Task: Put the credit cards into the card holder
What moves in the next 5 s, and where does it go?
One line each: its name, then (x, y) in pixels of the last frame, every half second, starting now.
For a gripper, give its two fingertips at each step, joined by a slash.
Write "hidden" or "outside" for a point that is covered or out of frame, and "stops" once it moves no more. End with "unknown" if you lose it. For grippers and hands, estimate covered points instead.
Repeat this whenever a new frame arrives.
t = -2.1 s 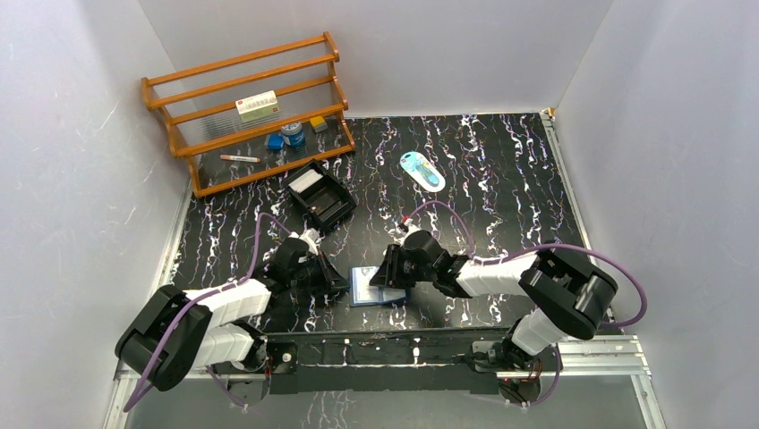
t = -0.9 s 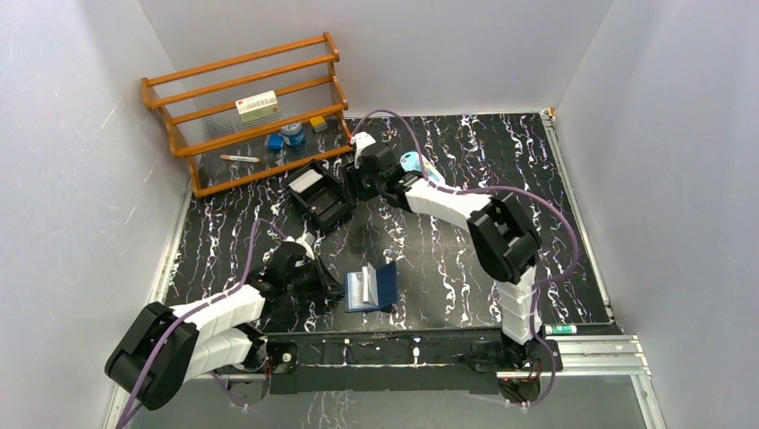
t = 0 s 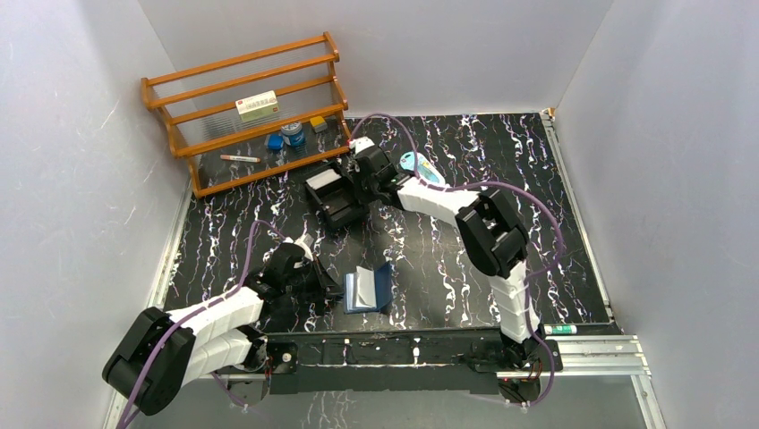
blue card holder: (368, 289) (369, 290) (374, 291) (382, 294) (387, 295) (387, 295) (387, 294) (387, 294) (389, 293) (387, 291) (380, 290)
black card box: (336, 197) (381, 214) (407, 223) stops
robot's left gripper: (342, 291)/(343, 290) (345, 288)/(346, 288) (349, 290)/(351, 289) (356, 288)/(357, 288) (359, 286)/(360, 286) (359, 286)/(360, 286) (361, 284)/(368, 280) (365, 290)/(371, 287) (368, 289)/(369, 289) (361, 278)/(362, 278) (358, 282)/(359, 282)
robot's right gripper: (359, 194)/(362, 193) (413, 219)/(416, 218) (428, 230)/(440, 230) (416, 233)/(433, 235) (358, 272)/(377, 272) (368, 283)/(385, 283) (378, 292)/(392, 292) (380, 293)/(392, 293) (384, 292)/(398, 292) (374, 282)/(387, 282) (362, 283)/(372, 282)

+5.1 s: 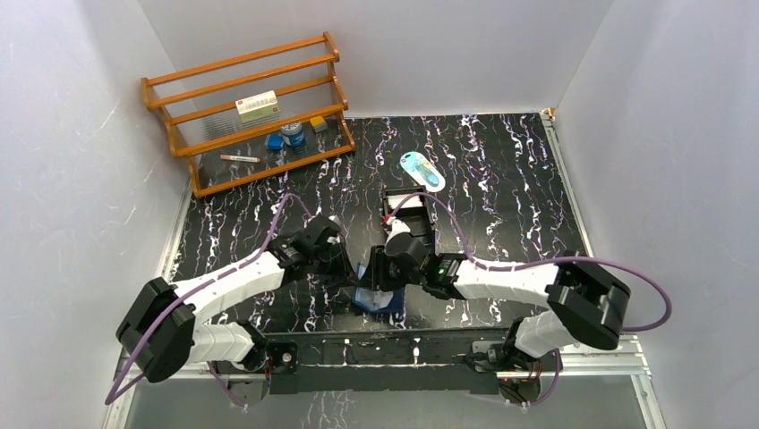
blue card holder: (379, 290) (383, 290) (390, 288) (391, 288) (392, 288) stops
robot's left gripper: (358, 282)/(359, 282) (360, 281)/(361, 280) (370, 278)/(372, 278) (374, 278)/(377, 276) (375, 279)/(382, 277) (377, 277)/(379, 277) (378, 277)/(380, 276) (379, 276)/(381, 276) stops
robot's right gripper: (360, 282)/(369, 281) (382, 291)/(389, 291) stops

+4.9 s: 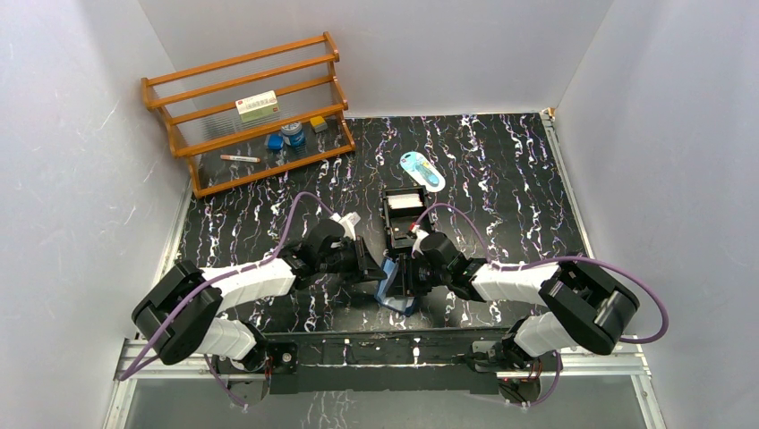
blue card holder: (398, 287) (395, 286) (383, 283) (386, 288) (391, 289) (394, 292) (391, 296) stops
robot's left gripper: (385, 276)/(387, 275) (377, 278)/(379, 277) (364, 272)/(367, 271) (371, 279)/(373, 278) (382, 278)/(385, 278) (376, 283)/(379, 282) (375, 287)/(377, 286) (368, 289)/(370, 289) stops
robot's right gripper: (386, 293)/(393, 292) (389, 290)/(398, 289) (391, 288)/(399, 288) (392, 291)/(399, 291) (393, 292)/(398, 292) (401, 286)/(412, 286) (410, 256)/(426, 248) (415, 212)/(428, 198) (408, 216)/(413, 200) (406, 214)/(409, 199) (406, 209)/(408, 199)

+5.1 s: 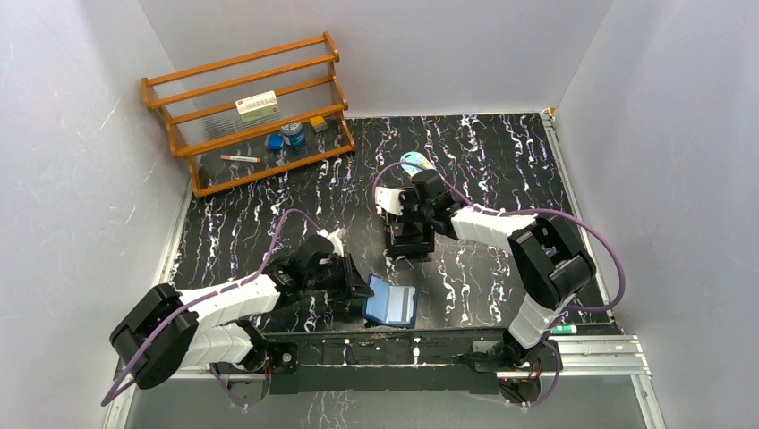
robot's right gripper: (408, 207)/(409, 201) (411, 207)/(411, 207) (411, 206)/(411, 206) (411, 204)/(411, 204) (411, 203)/(411, 203) (410, 202)/(410, 202) (406, 216)/(408, 205) (407, 223)/(408, 211) (408, 212)/(410, 202) stops

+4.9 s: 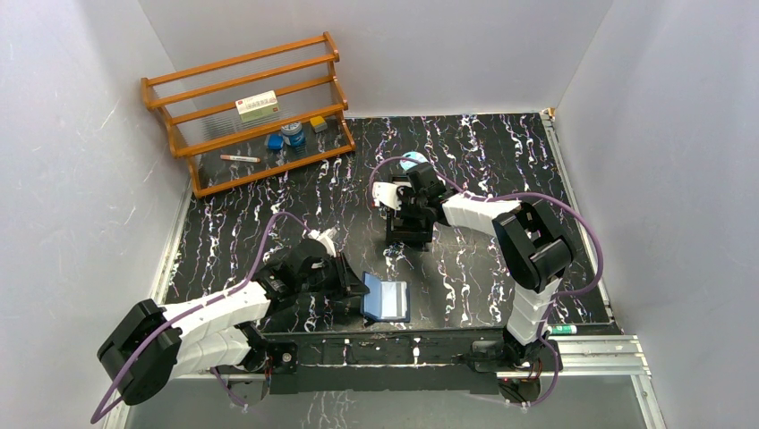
black card box: (410, 211) (410, 209) (410, 206) (410, 205) (410, 203) (408, 196) stops
black credit card: hidden hidden hidden hidden hidden hidden hidden hidden (407, 186) (390, 250) (387, 278)
robot's right gripper: (409, 208)/(410, 202) (409, 206)/(411, 197) (408, 200)/(410, 190) (409, 191)/(411, 184) (408, 191)/(409, 183) (408, 187)/(408, 184) (408, 185)/(408, 185) (407, 183)/(407, 183) (406, 181)/(406, 181) (410, 194)/(410, 194) (390, 263)/(390, 263)

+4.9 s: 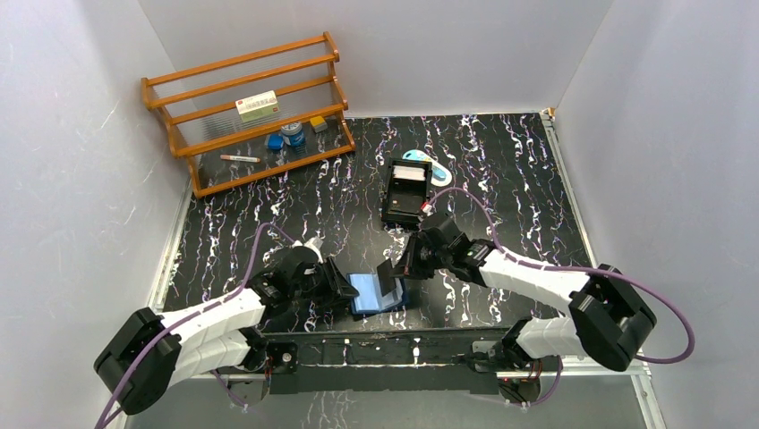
black credit card: (387, 277) (389, 280) (389, 284) (386, 287) (384, 289) (382, 291) stops
robot's right gripper: (392, 273)/(392, 273) (398, 278)/(398, 278) (395, 281)/(395, 281) (393, 286)/(393, 286) (388, 288)/(388, 288) (387, 288)/(387, 288) (380, 287)/(385, 288) (379, 286)/(386, 288) (370, 291)/(377, 292) (379, 289)/(387, 290) (379, 286)/(394, 287)

